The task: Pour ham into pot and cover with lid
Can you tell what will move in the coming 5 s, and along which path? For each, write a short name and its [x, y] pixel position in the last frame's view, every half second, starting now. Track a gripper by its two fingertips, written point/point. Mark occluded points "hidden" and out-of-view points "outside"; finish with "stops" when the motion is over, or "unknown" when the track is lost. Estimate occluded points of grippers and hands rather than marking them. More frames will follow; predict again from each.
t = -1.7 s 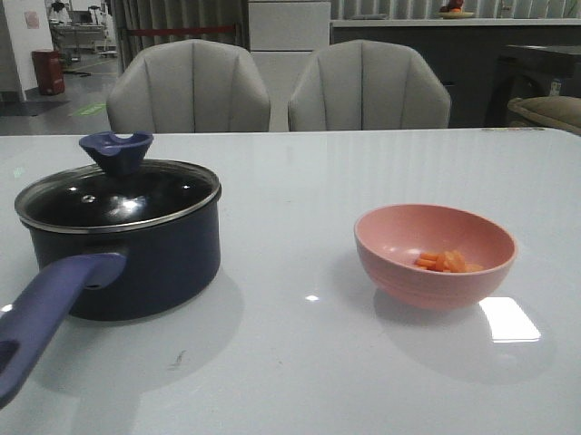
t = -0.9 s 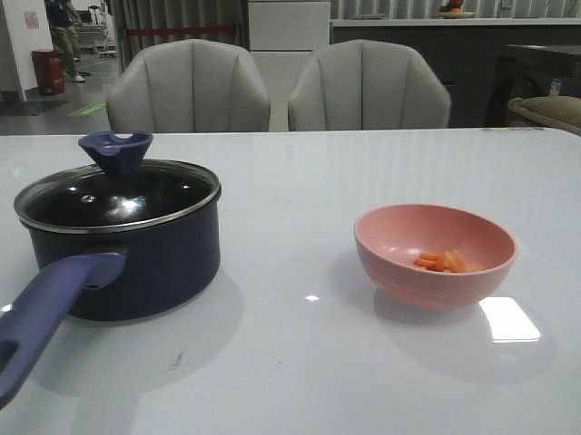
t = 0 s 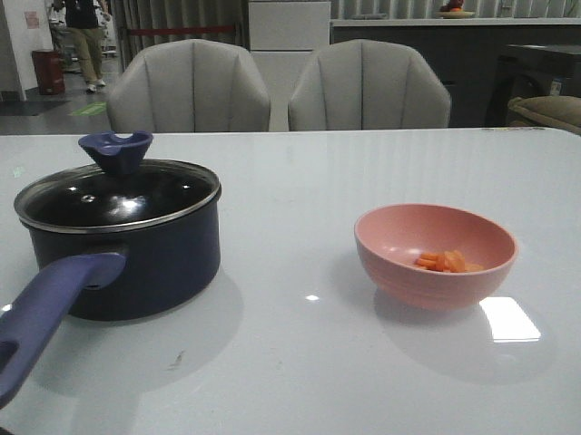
glass lid with blue knob: [118, 187] [118, 187] [118, 187] [118, 187] [118, 187] [120, 187] [109, 159] [43, 118] hidden hidden hidden
robot's left gripper: outside outside outside/[76, 103] [119, 154]/[192, 157] [149, 191]/[219, 194] [165, 222]/[217, 225] [161, 207]/[211, 210] [86, 133]/[140, 143] outside outside outside

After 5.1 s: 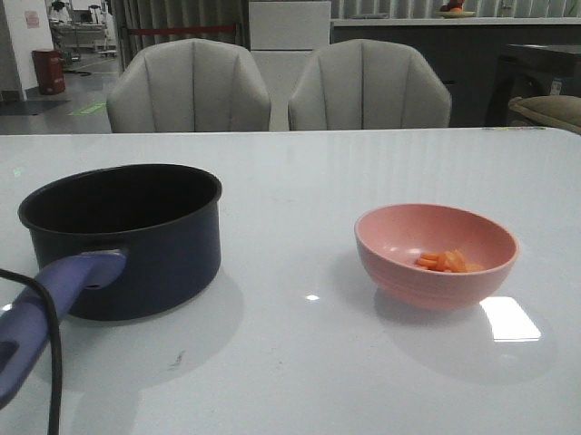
robot's right gripper: outside outside outside outside outside outside outside outside outside [503, 177]/[562, 178] [487, 223]/[523, 225]

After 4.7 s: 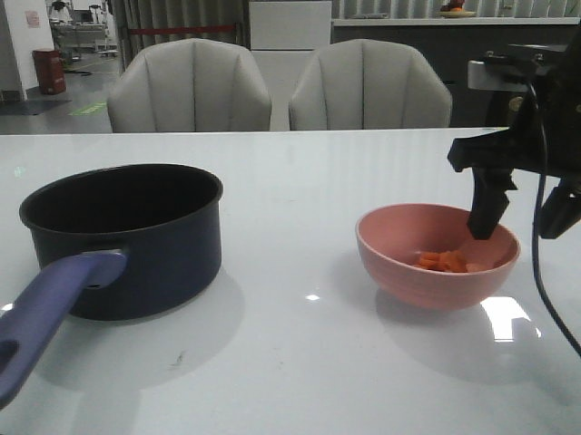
pink bowl: [436, 256] [441, 249] [362, 134] [158, 62] [132, 78] [114, 97] [113, 95] [104, 66] [170, 101] [281, 165] [393, 228]
orange ham slices: [448, 264] [449, 257] [369, 142] [166, 99] [146, 124] [142, 144] hidden hidden hidden hidden hidden
robot's right gripper: [485, 195]/[543, 199] [493, 212]/[512, 213] [411, 102]/[429, 105] [214, 5]/[233, 7] [195, 8]/[212, 1] outside [159, 11]/outside [199, 11]/[219, 10] [272, 28]/[291, 31] [471, 99]/[488, 97] [469, 181]/[488, 180]

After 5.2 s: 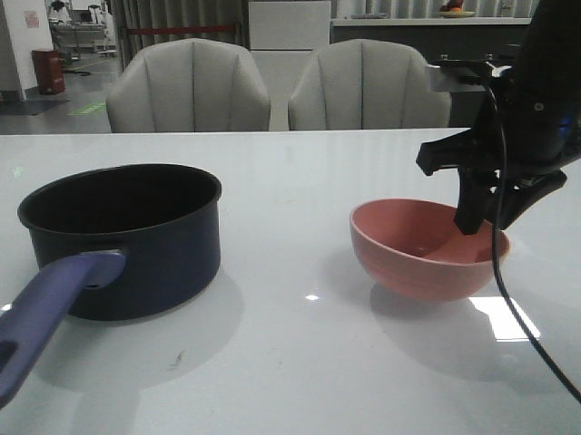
robot's right gripper: [462, 194]/[491, 193] [475, 69]/[520, 69] outside outside stops

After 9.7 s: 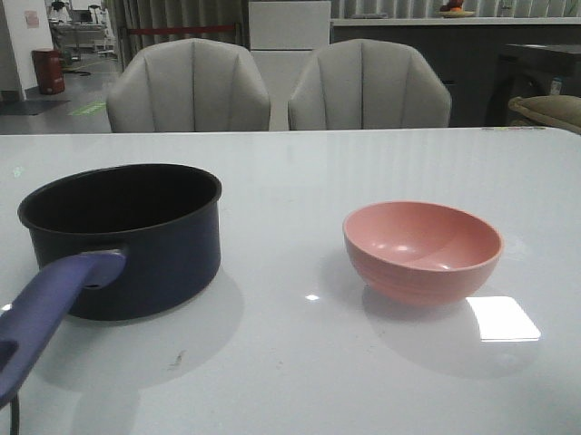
glass lid with blue knob: hidden [5, 139] [91, 125] [113, 177] [119, 186] [113, 177] [127, 181] [125, 182] [118, 183] stops
robot's left gripper: outside outside/[16, 194] [135, 161]/[181, 161] [167, 211]/[211, 215] [170, 219]/[215, 223] [162, 202]/[210, 208] [172, 200]/[220, 203] [164, 201]/[213, 206] [159, 199]/[208, 205] [153, 194]/[208, 203] [151, 162]/[211, 170]

